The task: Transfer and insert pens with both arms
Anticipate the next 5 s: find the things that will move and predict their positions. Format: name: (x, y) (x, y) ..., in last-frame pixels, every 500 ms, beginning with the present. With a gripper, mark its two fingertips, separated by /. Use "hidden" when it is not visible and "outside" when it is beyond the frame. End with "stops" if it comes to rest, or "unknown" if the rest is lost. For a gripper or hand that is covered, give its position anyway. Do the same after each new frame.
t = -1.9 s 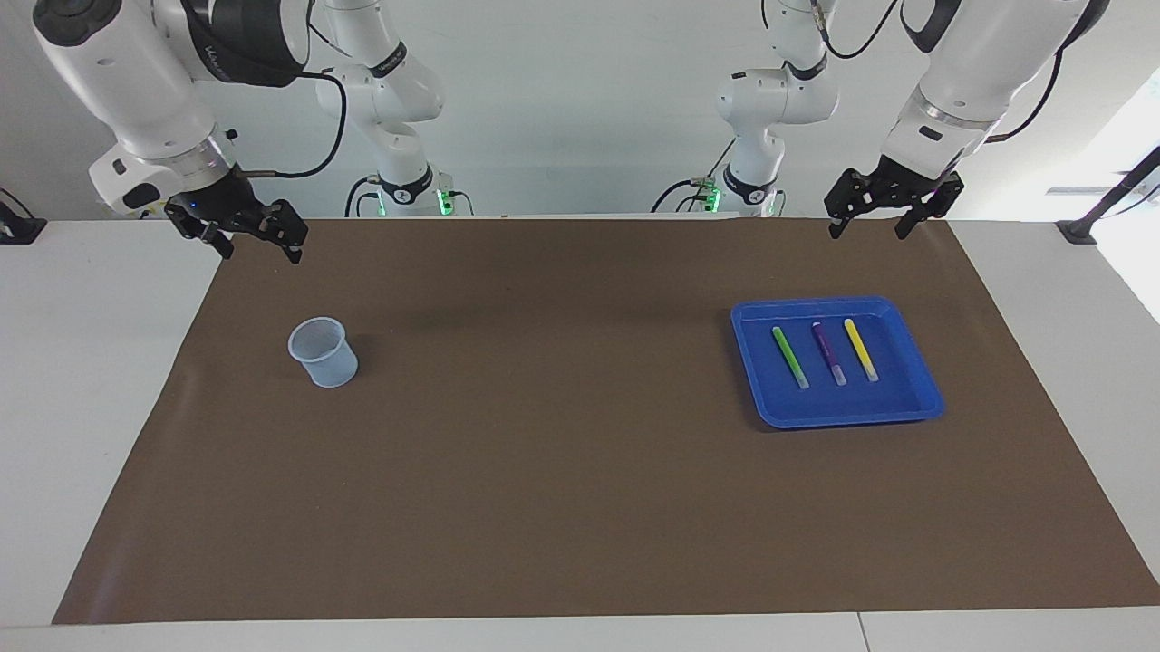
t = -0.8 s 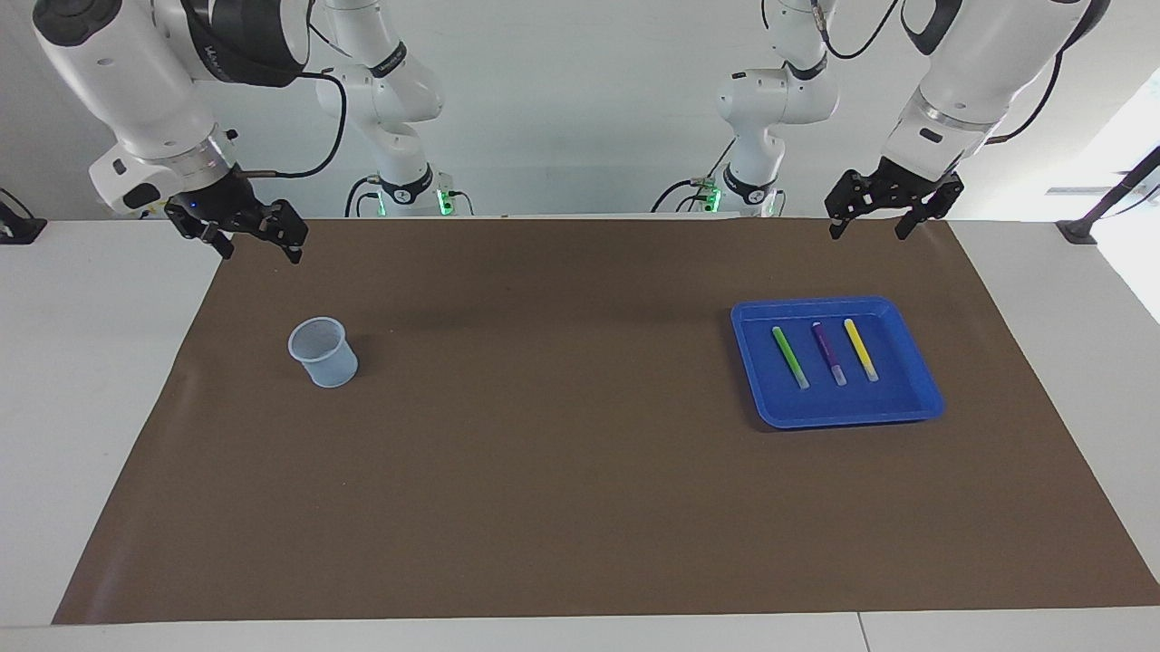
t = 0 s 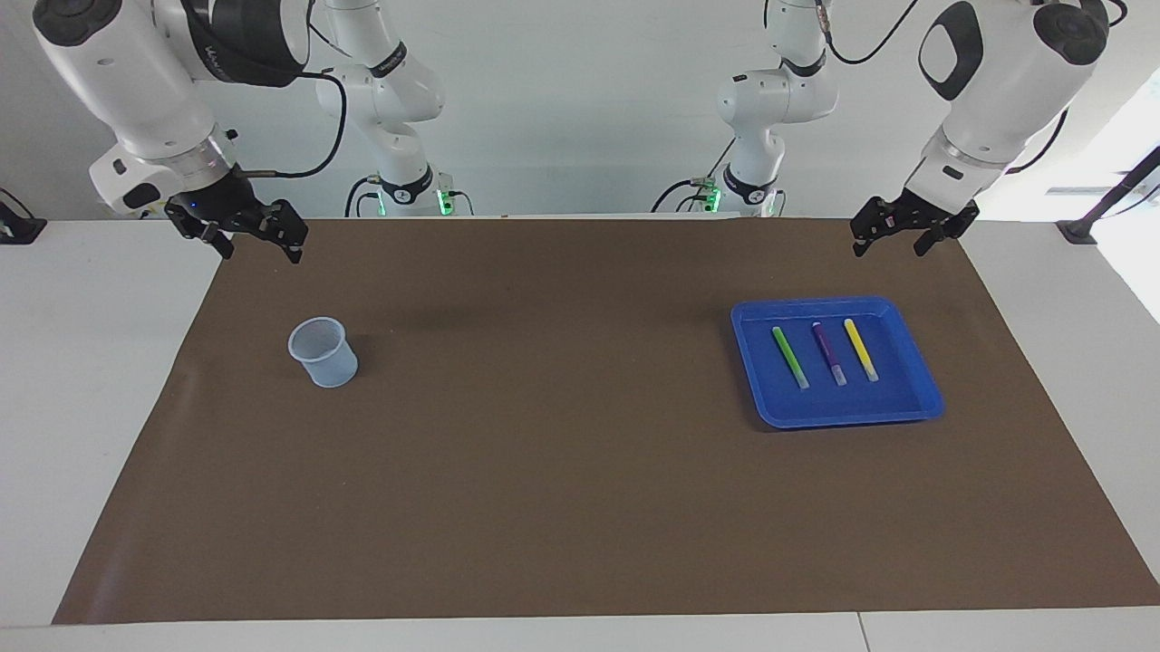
yellow pen: (861, 350) (861, 350) (861, 350) (861, 350) (861, 350) (861, 350) (861, 350) (862, 350) (865, 350) (870, 348) (863, 319)
robot's left gripper: (861, 251)/(918, 250) (880, 290)/(931, 291) (868, 318)/(918, 318) (863, 336)/(913, 337) (862, 344)/(910, 346) (862, 348)/(904, 350) (858, 359)/(895, 361) (858, 363)/(888, 365) (868, 365)/(876, 365) (872, 364)/(880, 364) (871, 340)/(880, 338)

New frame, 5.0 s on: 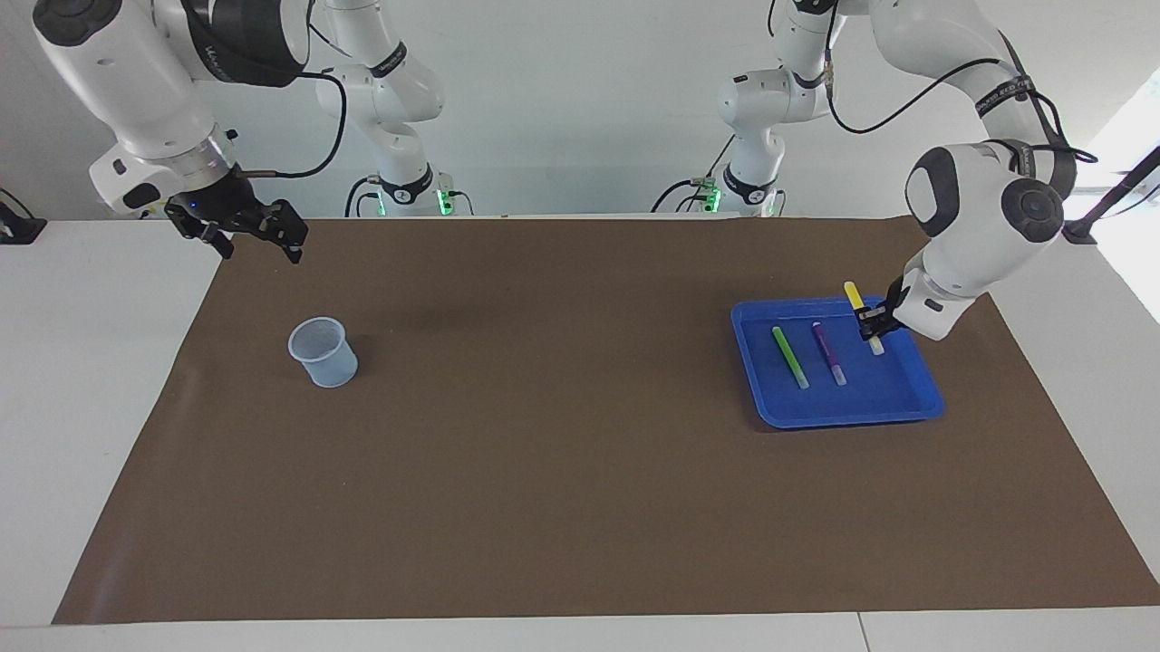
yellow pen: (863, 317) (788, 281) (692, 258) (627, 263) (588, 264) (575, 261) (575, 261) (575, 261) (575, 261) (572, 260) (551, 258)
robot's left gripper: (868, 337)/(877, 335) (799, 302)/(805, 297) (706, 275)/(708, 268) (644, 279)/(643, 271) (606, 277)/(603, 268) (592, 272)/(590, 263) (591, 271)/(589, 262) (591, 271)/(588, 262) (590, 271)/(588, 262) (592, 271)/(589, 262) (598, 277)/(586, 242)
robot's right gripper: (231, 253)/(295, 258) (231, 253)/(295, 257) (299, 258)/(355, 244) (412, 247)/(456, 222) (518, 245)/(562, 224) (523, 254)/(561, 238) (529, 255)/(559, 242) (537, 256)/(566, 244) (545, 255)/(570, 245) (554, 255)/(561, 252) (534, 256)/(542, 253)

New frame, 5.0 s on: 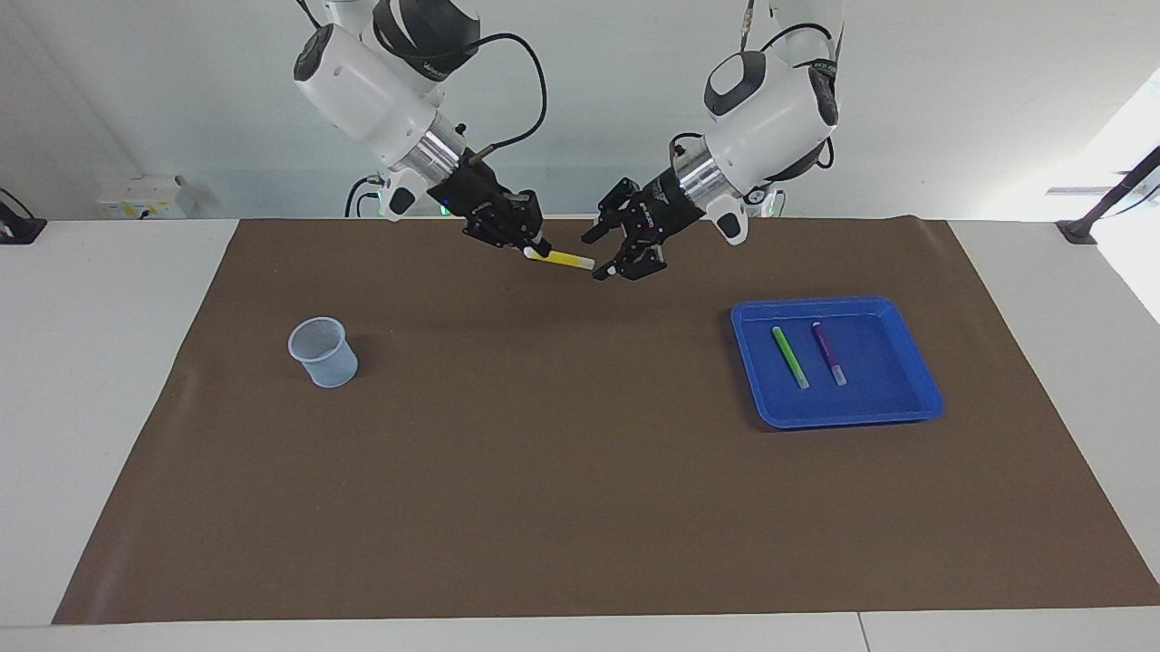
yellow pen: (558, 257) (424, 282) (328, 293) (317, 317) (320, 342) (325, 355) stops
purple pen: (828, 353) (828, 353) (828, 353) (828, 353) (828, 353) (828, 353) (828, 353) (831, 353) (839, 349) (841, 338) (795, 318)
robot's left gripper: (596, 276)/(586, 244) (619, 288)/(609, 242) (699, 303)/(709, 266) (777, 312)/(814, 294) (827, 347)/(876, 344) (825, 363)/(873, 365) (820, 367)/(862, 369) (829, 370)/(848, 371) (835, 370)/(843, 370) (852, 356)/(860, 355) (809, 339)/(815, 336)
robot's right gripper: (538, 255)/(547, 252) (406, 280)/(415, 277) (316, 290)/(328, 287) (301, 325)/(311, 321) (304, 328)/(316, 323) (284, 328)/(334, 310) (305, 321)/(359, 300) (385, 284)/(434, 265) (438, 266)/(476, 245) (466, 260)/(495, 239) (485, 256)/(513, 235)

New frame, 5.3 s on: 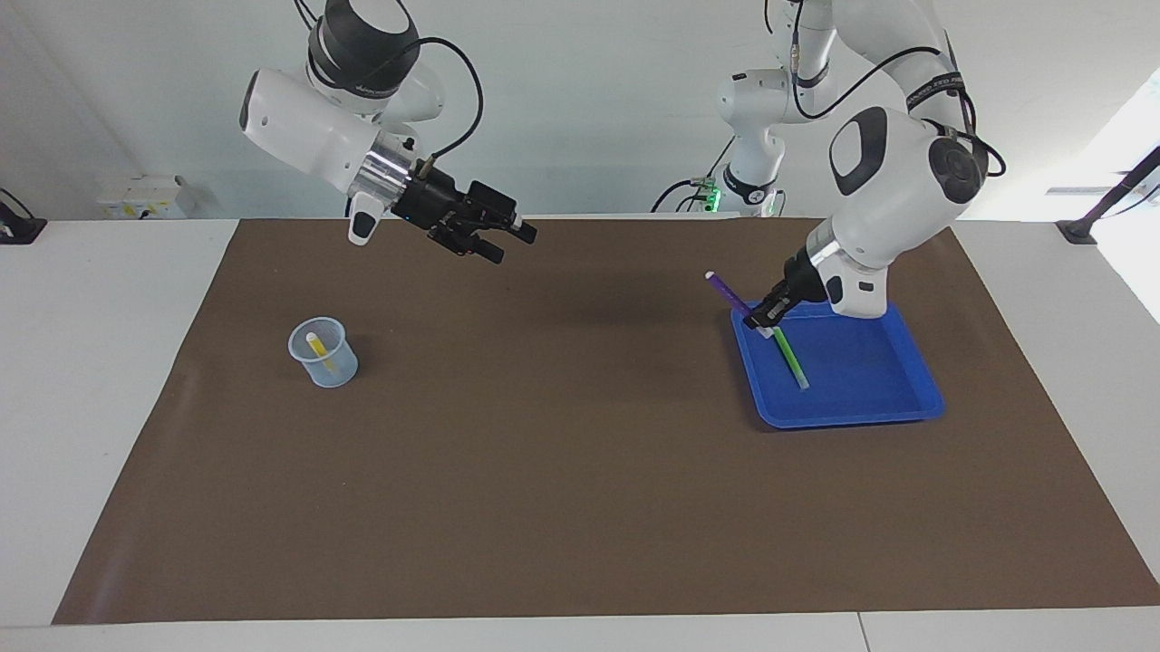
purple pen: (738, 304) (662, 289) (616, 279) (599, 273) (593, 270) (593, 270) (594, 270) (528, 269) (450, 268) (336, 285) (320, 312)
robot's left gripper: (749, 324)/(753, 318) (680, 303)/(681, 294) (634, 293)/(632, 284) (616, 287)/(615, 278) (610, 283)/(609, 275) (610, 282)/(609, 274) (612, 283)/(612, 274) (611, 288)/(609, 267) (637, 298)/(644, 256) (732, 310)/(757, 283) (776, 321)/(816, 309)
robot's right gripper: (504, 257)/(535, 238) (541, 261)/(575, 243) (561, 260)/(595, 243) (561, 266)/(592, 252) (562, 267)/(592, 253) (571, 264)/(598, 252) (582, 265)/(589, 262) (577, 265)/(584, 262) (472, 270)/(481, 267) (316, 284)/(328, 280) (300, 325)/(311, 320)

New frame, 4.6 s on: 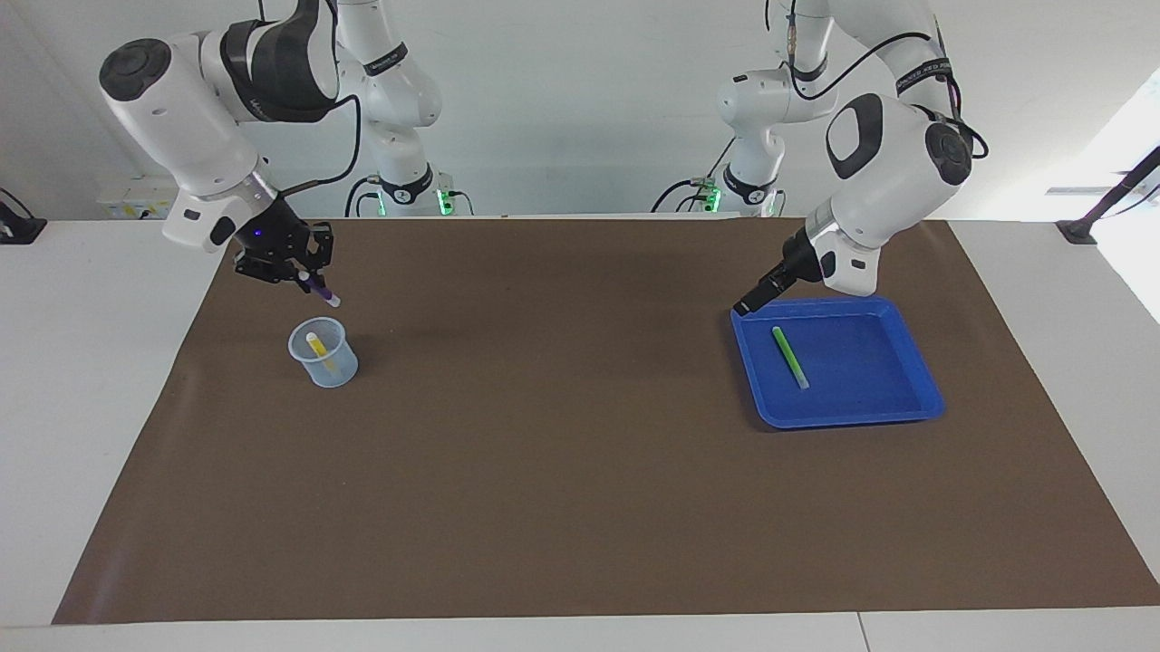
purple pen: (319, 288) (320, 316) (324, 336) stops
green pen: (790, 357) (790, 357) (790, 357) (790, 357) (790, 357) (790, 357) (793, 331) (778, 303) (686, 280) (617, 270) (594, 267)
robot's left gripper: (741, 312)/(768, 287) (778, 325)/(819, 313) (779, 346)/(824, 339) (773, 360)/(817, 354) (773, 365)/(814, 360) (787, 367)/(796, 366) (807, 352)/(815, 351) (782, 313)/(787, 309) (687, 287)/(688, 279) (620, 280)/(619, 272) (599, 277)/(598, 268)
robot's right gripper: (309, 289)/(321, 284) (302, 329)/(313, 324) (313, 331)/(327, 325) (291, 320)/(345, 295) (407, 281)/(458, 258) (490, 259)/(533, 242) (507, 254)/(544, 237) (519, 253)/(552, 238) (532, 258)/(566, 242) (549, 260)/(582, 243) (557, 264)/(590, 246)

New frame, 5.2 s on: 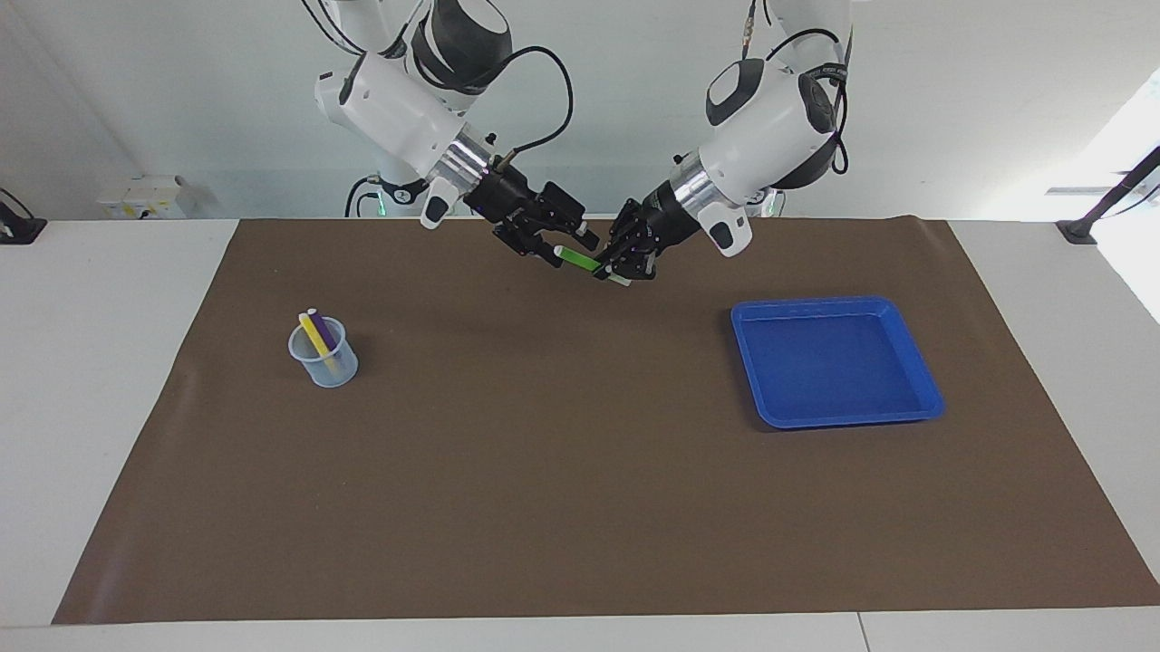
green pen: (593, 266) (593, 266) (593, 266) (589, 267) (531, 264) (382, 270) (309, 295) (319, 321) (325, 349) (326, 359) (326, 359)
robot's left gripper: (598, 276)/(597, 268) (598, 277)/(597, 268) (599, 277)/(598, 269) (601, 277)/(600, 269) (604, 285)/(600, 254) (652, 298)/(659, 258) (725, 299)/(751, 269) (792, 274)/(839, 256) (827, 240)/(886, 235) (824, 237)/(885, 235) (819, 233)/(877, 233)
robot's right gripper: (562, 262)/(595, 245) (579, 259)/(599, 249) (576, 262)/(592, 254) (579, 262)/(586, 259) (520, 255)/(529, 252) (345, 258)/(356, 254) (295, 297)/(307, 292) (310, 327)/(320, 322) (279, 317)/(325, 299) (220, 248)/(286, 228) (201, 217)/(272, 206)

